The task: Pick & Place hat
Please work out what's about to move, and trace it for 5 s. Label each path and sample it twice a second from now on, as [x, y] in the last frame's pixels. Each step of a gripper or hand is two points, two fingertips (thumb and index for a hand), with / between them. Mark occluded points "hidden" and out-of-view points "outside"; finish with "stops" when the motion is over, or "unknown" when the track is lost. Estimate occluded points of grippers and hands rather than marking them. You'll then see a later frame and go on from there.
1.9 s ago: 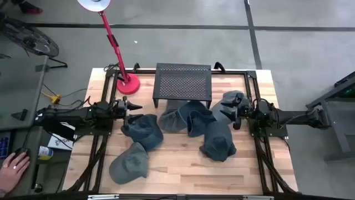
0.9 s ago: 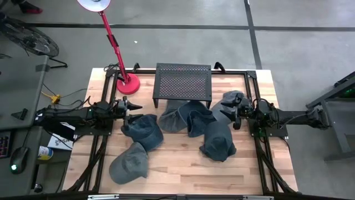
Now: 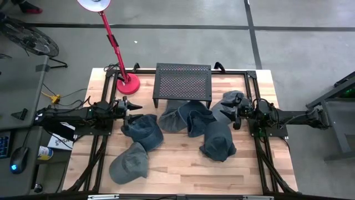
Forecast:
human hand: outside outside outside outside outside outside outside outside [251, 198]/[263, 194] [247, 195]/[260, 186] [245, 193]/[257, 180]
robot's right gripper: [219, 110]/[220, 103] [219, 110]/[220, 103] [219, 110]/[220, 103] [219, 110]/[220, 103] [220, 107]/[220, 104] [234, 97]/[238, 98] [246, 92]/[255, 92] [242, 96]/[254, 95] [241, 96]/[253, 95] [240, 97]/[251, 96] [239, 99]/[249, 98]

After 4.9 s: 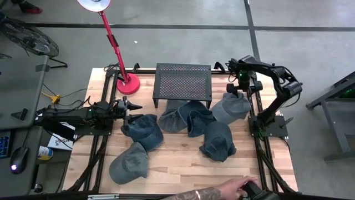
light gray baseball cap: [231, 107] [232, 110] [232, 112] [232, 111] [232, 111] [239, 104] [238, 86] [221, 78] [204, 79] [197, 79] [195, 78]
human hand: [245, 192]/[257, 179] [244, 195]/[254, 183] [244, 197]/[251, 186] outside outside outside outside outside outside [214, 199]/[226, 198] [197, 197]/[214, 195]
robot's right gripper: [239, 98]/[250, 97] [239, 106]/[249, 106] [239, 107]/[245, 106] [243, 104]/[243, 104] [244, 100]/[244, 100] [248, 95]/[248, 95] [246, 77]/[246, 77] [230, 68]/[230, 68] [211, 67]/[211, 67] [198, 64]/[198, 64] [191, 63]/[191, 63]

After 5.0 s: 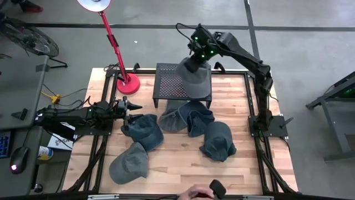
human hand: [197, 197]/[214, 195] [197, 194]/[214, 193] [202, 192]/[210, 188] [206, 190]/[207, 185] [209, 190]/[211, 185] [217, 190]/[218, 184] outside outside outside outside outside
robot's right gripper: [191, 63]/[191, 63] [195, 63]/[195, 63] [192, 64]/[192, 64] [195, 64]/[195, 64] [194, 65]/[196, 63] [195, 61]/[199, 57] [203, 64]/[207, 58] [219, 90]/[220, 82] [230, 122]/[232, 115] [224, 154]/[224, 146] [225, 152]/[230, 148]

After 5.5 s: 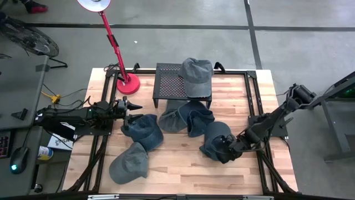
dark blue baseball cap: [218, 142] [218, 142] [218, 142] [218, 148] [218, 148] [214, 146] [195, 146] [181, 148] [177, 151] [176, 147] [173, 143]
robot's left gripper: [143, 108]/[143, 115] [143, 108]/[143, 115] [143, 108]/[143, 115] [143, 108]/[143, 115] [142, 104]/[143, 112] [141, 103]/[142, 109] [139, 104]/[136, 109] [152, 115]/[147, 121] [174, 125]/[168, 131] [180, 128]/[173, 135] [180, 130]/[173, 137]
robot's right gripper: [222, 159]/[227, 156] [218, 159]/[222, 157] [222, 160]/[223, 160] [228, 158]/[228, 158] [235, 148]/[235, 148] [223, 141]/[223, 141] [203, 139]/[203, 139] [186, 143]/[186, 143] [184, 145]/[184, 145] [183, 143]/[183, 143] [179, 136]/[179, 136]

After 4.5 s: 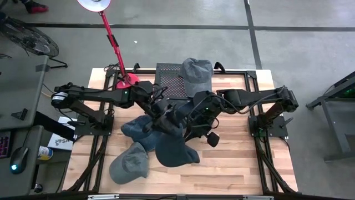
dark blue baseball cap: [176, 147] [173, 143] [177, 139] [177, 137] [176, 106] [172, 86] [169, 80] stops
robot's left gripper: [180, 128]/[173, 135] [180, 130]/[173, 137] [175, 134]/[175, 134] [177, 131]/[177, 131] [178, 96]/[178, 96] [170, 71]/[170, 71] [163, 72]/[163, 72] [160, 67]/[160, 67] [161, 68]/[161, 68] [164, 69]/[164, 69] [166, 68]/[166, 68]
robot's right gripper: [183, 143]/[183, 143] [179, 136]/[179, 136] [178, 135]/[178, 135] [182, 125]/[179, 118] [193, 108]/[193, 98] [195, 105]/[195, 95] [195, 102]/[196, 92] [195, 100]/[196, 91] [195, 99]/[197, 89] stops

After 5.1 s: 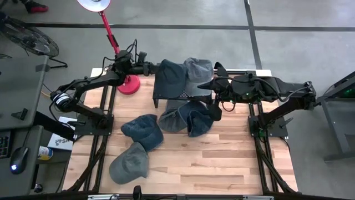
robot's left gripper: [165, 67]/[165, 67] [164, 68]/[164, 68] [164, 68]/[164, 68] [164, 64]/[165, 66] [156, 56]/[157, 57] [153, 57]/[153, 60] [154, 65]/[154, 69] [153, 65]/[154, 69] [154, 62]/[156, 65] [154, 66]/[155, 70] [155, 76]/[155, 81]
robot's right gripper: [195, 96]/[198, 87] [195, 96]/[198, 87] [196, 97]/[199, 88] [197, 97]/[199, 89] [197, 98]/[200, 89] [200, 100]/[203, 92] [200, 100]/[203, 92] [200, 101]/[203, 92] [200, 100]/[203, 91] [199, 111]/[202, 104] [192, 129]/[195, 122]

